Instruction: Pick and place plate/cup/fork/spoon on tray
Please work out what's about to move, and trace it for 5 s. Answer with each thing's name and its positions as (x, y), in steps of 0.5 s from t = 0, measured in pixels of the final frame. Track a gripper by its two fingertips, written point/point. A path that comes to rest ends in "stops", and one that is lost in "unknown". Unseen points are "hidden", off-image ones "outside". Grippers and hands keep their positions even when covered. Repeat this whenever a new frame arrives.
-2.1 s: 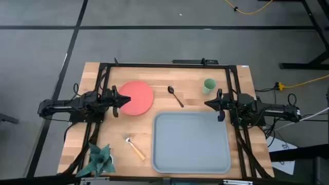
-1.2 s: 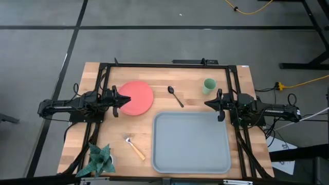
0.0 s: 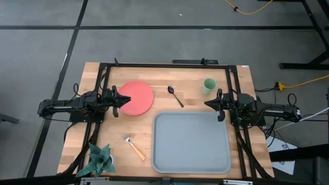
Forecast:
robot's left gripper: (131, 98)/(131, 99) (131, 98)/(131, 99) (131, 98)/(131, 99) (131, 98)/(131, 99) (131, 98)/(131, 99) (131, 98)/(131, 99) (130, 94)/(130, 96) (126, 89)/(127, 90) (127, 89)/(127, 90) (126, 88)/(127, 90) (126, 86)/(127, 90)
robot's right gripper: (205, 103)/(205, 103) (205, 103)/(205, 103) (205, 103)/(205, 103) (205, 102)/(205, 102) (205, 102)/(205, 102) (205, 102)/(205, 102) (205, 102)/(205, 102) (212, 101)/(212, 101) (213, 99)/(213, 98) (212, 99)/(212, 99) (213, 97)/(213, 94)

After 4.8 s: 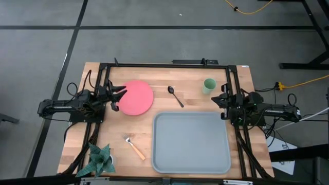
robot's right gripper: (212, 99)/(212, 98) (213, 93)/(214, 89) (224, 95)/(224, 91) (212, 93)/(213, 89) (213, 91)/(215, 88) (213, 90)/(215, 87) (211, 93)/(212, 89) (210, 90)/(210, 86) (209, 89)/(210, 86) (208, 86)/(209, 82) (209, 84)/(209, 81)

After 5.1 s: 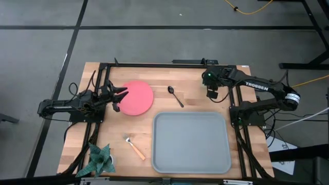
robot's right gripper: (208, 85)/(209, 82) (207, 85)/(208, 82) (208, 84)/(208, 84) (212, 100)/(212, 100) (212, 122)/(212, 122) (213, 125)/(213, 125) (213, 127)/(213, 126) (213, 131)/(215, 128) (219, 127)/(221, 124) (213, 124)/(215, 121) (195, 90)/(198, 87)

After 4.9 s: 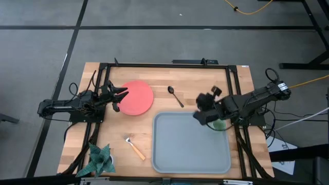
pink plate: (135, 98) (135, 98) (135, 98) (135, 98) (135, 98) (135, 97) (135, 96) (136, 95) (143, 101) (166, 120) (183, 136)
robot's left gripper: (127, 88)/(128, 91) (129, 90)/(130, 92) (136, 103)/(136, 107) (138, 112)/(138, 115) (137, 113)/(137, 116) (135, 111)/(135, 114) (133, 110)/(133, 113) (134, 109)/(134, 109) (143, 111)/(143, 111) (156, 128)/(156, 128) (170, 144)/(170, 144)
robot's right gripper: (196, 99)/(199, 95) (196, 83)/(199, 80) (207, 70)/(211, 67) (211, 67)/(215, 65) stops

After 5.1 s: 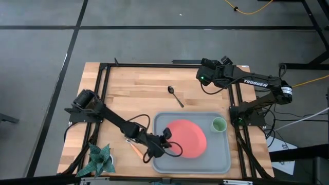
pink plate: (186, 139) (189, 140) (191, 139) (192, 138) (192, 138) (192, 138) (193, 138) (192, 138) (191, 138) stops
robot's left gripper: (172, 146)/(172, 146) (177, 146)/(176, 147) (178, 145)/(177, 147) (178, 144)/(177, 146) (182, 144)/(180, 146) (183, 142)/(181, 144) (179, 141)/(178, 143) (177, 141)/(176, 144) (176, 142)/(175, 144) (167, 117)/(166, 120) (128, 140)/(129, 142)
robot's right gripper: (211, 67)/(214, 64) (209, 69)/(213, 66) (209, 69)/(213, 66) (208, 71)/(211, 68) (208, 71)/(211, 69) (208, 72)/(211, 69) (208, 72)/(211, 69) (208, 72)/(211, 69) (208, 72)/(211, 69) (210, 74)/(213, 71) (211, 74)/(214, 72)

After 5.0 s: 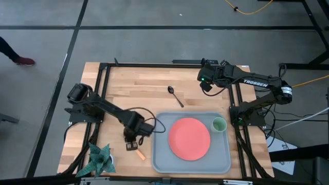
fork with wooden handle: (135, 147) (135, 147) (135, 147) (135, 147) (136, 146) (140, 139) (143, 132) (144, 112) (148, 100) (160, 100) (160, 100)
robot's left gripper: (128, 140)/(129, 142) (130, 141)/(130, 141) (130, 141)/(130, 141) (130, 142)/(130, 142) (129, 141)/(129, 141) (134, 133)/(134, 133) (134, 125)/(134, 125) (132, 110)/(132, 110) (140, 97)/(140, 97) (156, 93)/(156, 93) (144, 103)/(144, 103)
robot's right gripper: (211, 74)/(214, 72) (211, 74)/(213, 71) (210, 74)/(213, 71) (210, 74)/(213, 71) (210, 74)/(213, 71) (211, 74)/(214, 72) (211, 75)/(214, 72) (211, 75)/(214, 72) (211, 75)/(214, 72) (211, 75)/(214, 72) (196, 71)/(199, 69)

